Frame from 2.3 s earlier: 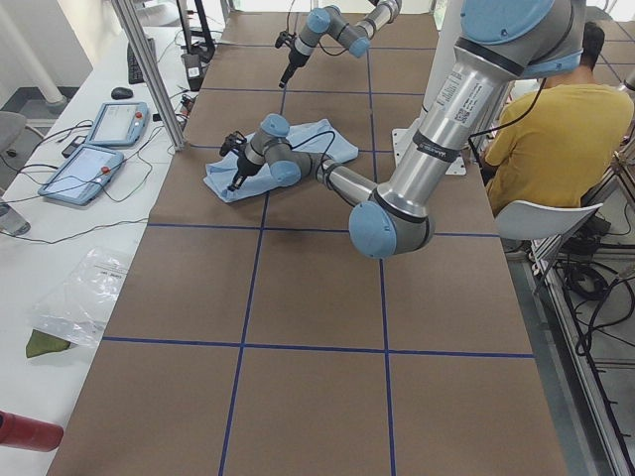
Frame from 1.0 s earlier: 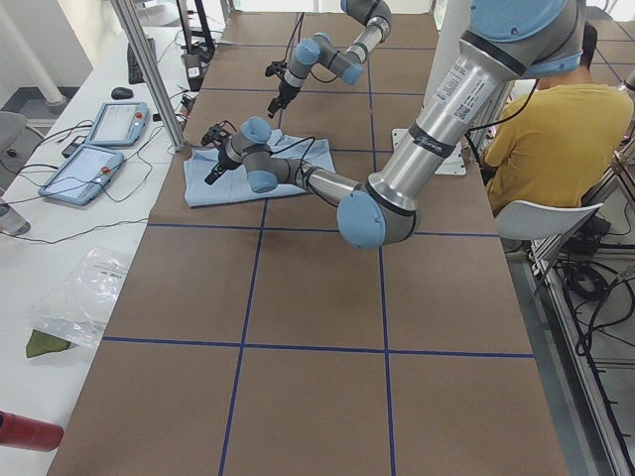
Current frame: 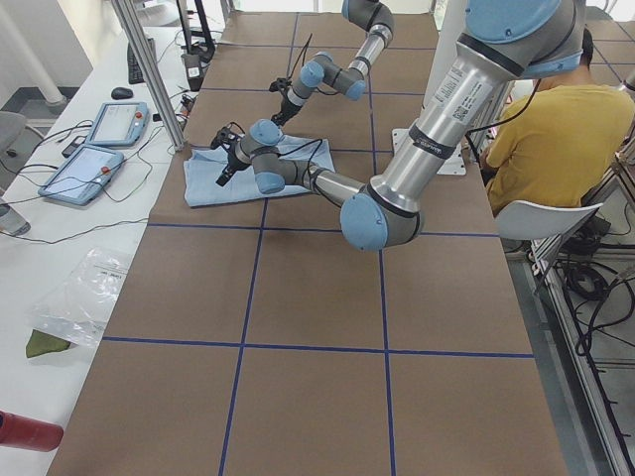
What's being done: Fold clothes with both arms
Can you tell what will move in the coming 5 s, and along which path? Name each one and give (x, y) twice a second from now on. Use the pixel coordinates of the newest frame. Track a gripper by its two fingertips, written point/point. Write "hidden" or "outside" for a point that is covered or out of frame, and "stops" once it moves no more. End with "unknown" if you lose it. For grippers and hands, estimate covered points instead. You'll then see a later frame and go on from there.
light blue shirt: (258, 170) (258, 170) (258, 170) (258, 170) (258, 170) (258, 170) (260, 167) (267, 158) (272, 153) stops
robot's left gripper: (219, 183)/(232, 166) (220, 183)/(232, 166) (220, 185)/(233, 168) (221, 185)/(233, 168) (221, 185)/(233, 168) (221, 185)/(233, 168) (224, 185)/(236, 167) (227, 183)/(239, 165) (228, 182)/(240, 164) (232, 187)/(245, 171) (237, 193)/(251, 177)
robot's right gripper: (272, 130)/(281, 125) (273, 134)/(282, 129) (276, 137)/(286, 132) (276, 137)/(286, 132) (276, 136)/(285, 132) (279, 133)/(280, 133) (281, 126)/(281, 126) (291, 113)/(292, 112) (289, 115)/(295, 110) (289, 120)/(296, 106) (296, 141)/(297, 122)

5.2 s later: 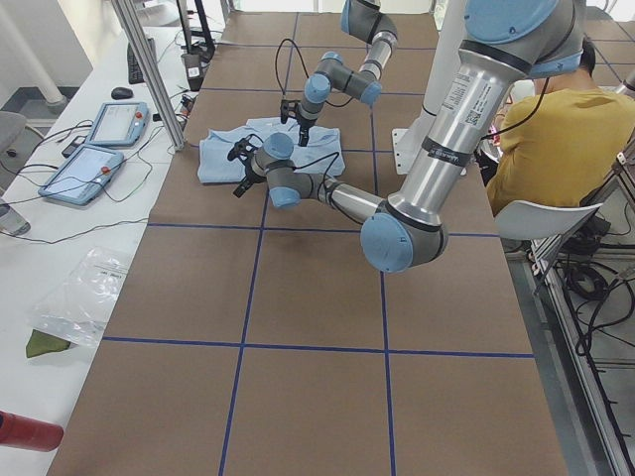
robot's right gripper: (301, 145)/(300, 125) (307, 148)/(305, 128) (308, 148)/(305, 128) (308, 145)/(305, 125) (307, 140)/(304, 120) (301, 139)/(299, 119) (300, 146)/(299, 127) (303, 148)/(302, 129) (304, 146)/(303, 126) (304, 138)/(302, 118) (305, 118)/(302, 99)

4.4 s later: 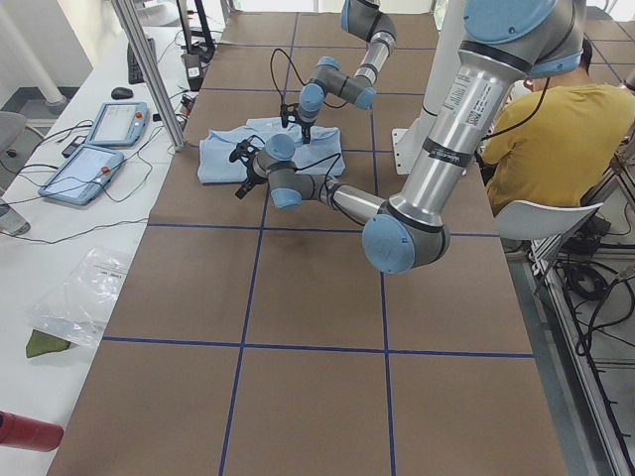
robot's left gripper: (239, 195)/(254, 178) (239, 195)/(254, 178) (239, 195)/(254, 178) (247, 184)/(259, 165) (296, 165)/(301, 144) (333, 175)/(333, 156) (338, 175)/(337, 163) (338, 173)/(338, 165) stops
robot's right gripper: (305, 140)/(303, 120) (305, 124)/(302, 105) (307, 104)/(304, 85) (302, 99)/(300, 83) (303, 95)/(304, 82) stops

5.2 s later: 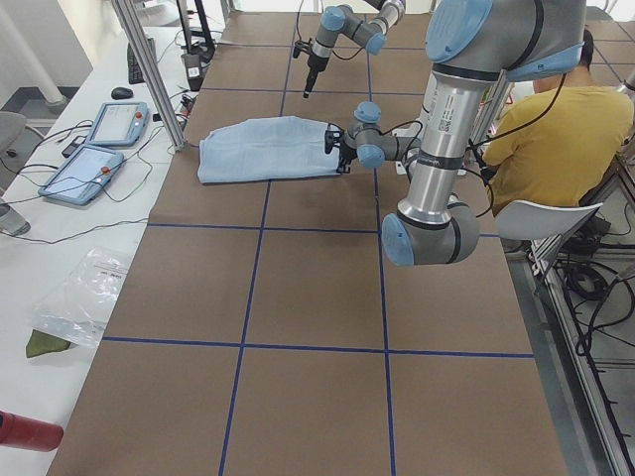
robot's left gripper: (339, 172)/(338, 171) (338, 168)/(338, 168) (338, 167)/(338, 167) (338, 165)/(338, 165) (338, 165)/(338, 165) (338, 165)/(338, 165) (338, 165)/(338, 165) (338, 165)/(338, 165) (338, 165)/(338, 165) (338, 164)/(338, 164) (346, 141)/(346, 141)
robot's right gripper: (305, 98)/(309, 87) (317, 110)/(328, 103) (332, 128)/(344, 123) (331, 135)/(344, 131) (329, 136)/(341, 133) (327, 138)/(337, 135) (325, 138)/(336, 135) (328, 137)/(331, 137) (328, 135)/(329, 135) (328, 133)/(328, 133) (332, 125)/(332, 125)

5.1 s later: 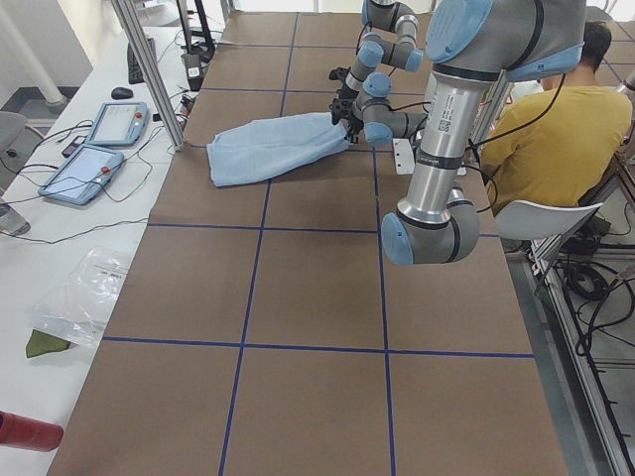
light blue shirt: (277, 148) (290, 147) (304, 146) (301, 147) (294, 147) (290, 148) (288, 148) stops
robot's left gripper: (347, 139)/(347, 139) (364, 119)/(364, 119) (353, 123)/(353, 123) (307, 133)/(307, 133) (272, 151)/(272, 151) (261, 164)/(261, 164) (256, 165)/(256, 165) (253, 162)/(254, 159) (251, 173)/(259, 157) stops
robot's right gripper: (334, 124)/(334, 123) (362, 103)/(362, 102) (347, 100)/(348, 100) (309, 111)/(309, 111) (280, 126)/(280, 126) (269, 132)/(269, 132) (262, 131)/(263, 131) (254, 129)/(262, 125) (253, 131)/(267, 122) (265, 143)/(277, 132) (257, 145)/(267, 132)

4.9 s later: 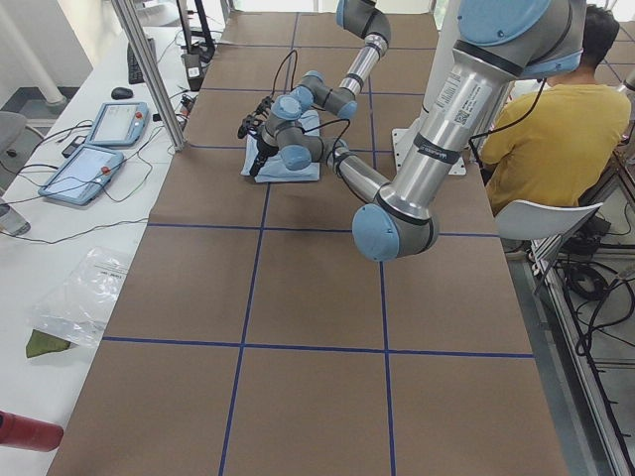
robot's left gripper: (253, 175)/(264, 158) (254, 174)/(264, 156) (255, 174)/(265, 156) (266, 183)/(277, 165) (282, 197)/(297, 180) (276, 233)/(296, 214) (279, 297)/(294, 271) (309, 326)/(317, 294) (316, 341)/(323, 307) (316, 357)/(324, 321) (314, 361)/(322, 324)
robot's right gripper: (259, 146)/(270, 133) (240, 127)/(250, 112) (231, 109)/(241, 95) (249, 73)/(253, 58) (279, 31)/(276, 18) (309, 8)/outside (329, 8)/outside stops

